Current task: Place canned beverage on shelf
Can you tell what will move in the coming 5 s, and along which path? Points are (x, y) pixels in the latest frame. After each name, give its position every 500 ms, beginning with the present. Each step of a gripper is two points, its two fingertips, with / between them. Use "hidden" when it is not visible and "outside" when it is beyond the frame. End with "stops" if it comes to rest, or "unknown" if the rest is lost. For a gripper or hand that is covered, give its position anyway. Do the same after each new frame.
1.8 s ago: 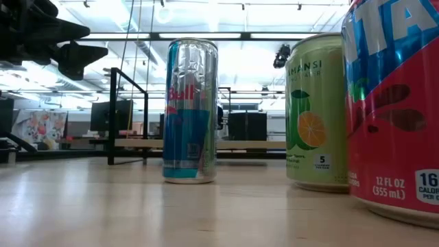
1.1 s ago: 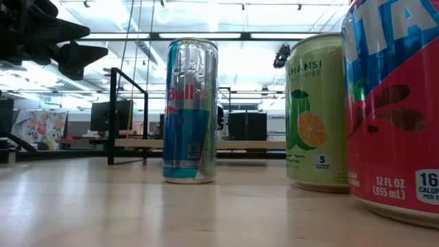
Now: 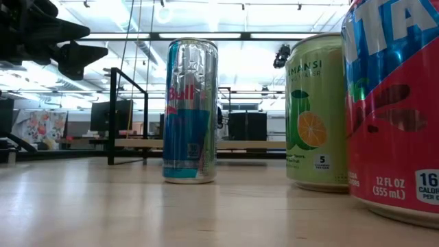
robot's left gripper: (107, 51)/(87, 31) (107, 48)/(87, 27) (108, 37)/(89, 10) (116, 28)/(103, 0) (129, 16)/outside (136, 19)/outside (137, 13)/outside (135, 13)/outside stops
robot's right gripper: (336, 41)/(336, 62) (336, 41)/(336, 62) (339, 31)/(338, 54) (347, 10)/(339, 40) (320, 8)/(313, 38) outside/(297, 33) outside/(364, 36) outside/(434, 48) outside outside (406, 88)/(411, 98)

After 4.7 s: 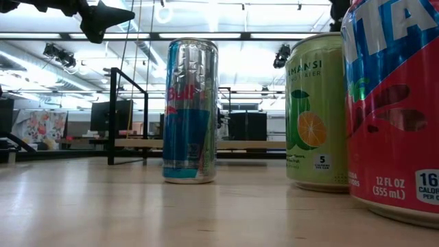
pink soda can: hidden hidden (299, 65) (273, 83) (248, 102) (258, 112) (262, 116) stops
robot's left gripper: (135, 14)/outside (135, 15)/outside (135, 15)/outside (139, 22)/outside (139, 26)/(133, 2) (138, 30)/(132, 7) (137, 32)/(132, 10) (137, 34)/(131, 12) (136, 35)/(129, 10) (122, 13)/outside (137, 11)/outside
robot's right gripper: outside (376, 85)/(388, 96) (296, 48)/(315, 64) (264, 57)/(282, 68) (242, 92)/(261, 98) (252, 106)/(271, 110) (247, 99)/(269, 105) (238, 71)/(258, 80) (233, 32)/(251, 51) (256, 12)/(262, 32) (266, 9)/(268, 23)

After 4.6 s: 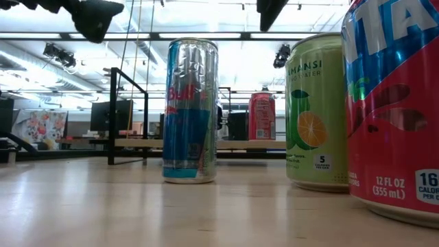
blue and silver Red Bull can: (191, 110) (191, 110) (191, 110) (191, 110) (192, 110) (193, 104) (194, 100) stops
robot's left gripper: (123, 7)/outside (143, 10)/outside (131, 87)/(113, 71) (169, 138)/(167, 128) (191, 142)/(194, 138) (194, 144)/(181, 145) (195, 152)/(154, 152) (186, 138)/(147, 124) (175, 70)/(146, 31) (201, 38)/outside (216, 63)/(233, 19)
robot's right gripper: (262, 14)/(266, 33) (268, 6)/(269, 18) (295, 16)/(294, 25) (297, 27)/(295, 35) (294, 30)/(291, 39) outside/(257, 19) outside/(242, 22) (260, 1)/(257, 28) (284, 13)/(282, 31) (284, 23)/(281, 35) (288, 26)/(285, 36)

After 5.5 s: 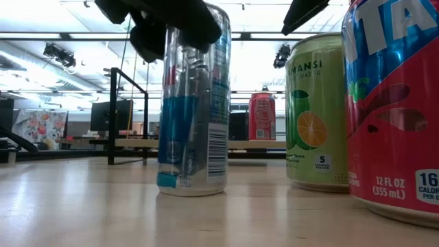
blue and silver Red Bull can: (195, 100) (191, 87) (199, 98) (206, 107) (206, 107) (206, 107) (206, 107) (207, 107) (209, 109) (209, 111) (212, 113)
robot's left gripper: (214, 70)/(215, 38) (219, 57)/(183, 43) (235, 86)/(206, 80) (223, 68)/(193, 58) (196, 34)/(189, 11) (174, 5)/outside (171, 62)/(184, 45) (181, 136)/(200, 147) (188, 141)/(202, 157) (165, 120)/(174, 130) (190, 125)/(206, 126)
robot's right gripper: (287, 26)/(284, 35) (287, 24)/(284, 35) (283, 15)/(280, 32) (283, 12)/(283, 32) (271, 8)/(276, 27) (267, 4)/(273, 22) (266, 3)/(272, 21) (265, 2)/(271, 21) stops

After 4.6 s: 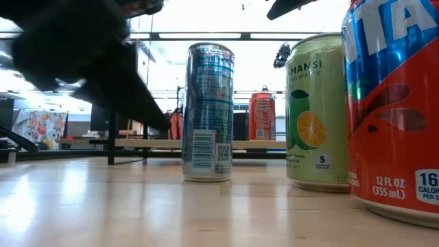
robot's left gripper: (164, 120)/(169, 130) (193, 126)/(212, 127) (187, 132)/(200, 142) (178, 119)/(177, 124) (163, 91)/(155, 80) (182, 10)/outside (229, 27)/outside (243, 42)/(250, 9) (237, 52)/(247, 29) (228, 74)/(236, 52) (224, 83)/(228, 67)
robot's right gripper: outside/(270, 19) outside/(269, 19) outside/(269, 19) outside/(269, 19) (266, 0)/(270, 20) (282, 14)/(284, 23) outside outside outside outside outside

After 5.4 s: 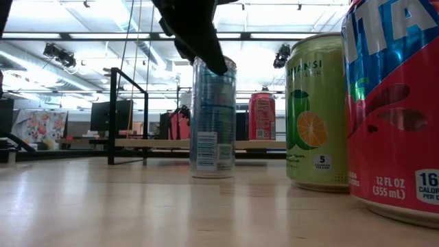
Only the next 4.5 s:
pink soda can: (262, 116) (262, 116) (262, 116) (262, 116) (262, 116) (262, 116) (272, 116) stops
blue and silver Red Bull can: (213, 117) (213, 81) (219, 93) (224, 98) (227, 104) (233, 110) (243, 113) stops
robot's left gripper: (222, 83)/(223, 75) (220, 55)/(220, 42) (224, 72)/(223, 67) (225, 79)/(225, 76) (231, 87)/(229, 84) (237, 92)/(235, 89) (247, 94)/(245, 92) stops
robot's right gripper: outside outside outside (289, 2)/(296, 7) (289, 2)/(296, 9) stops

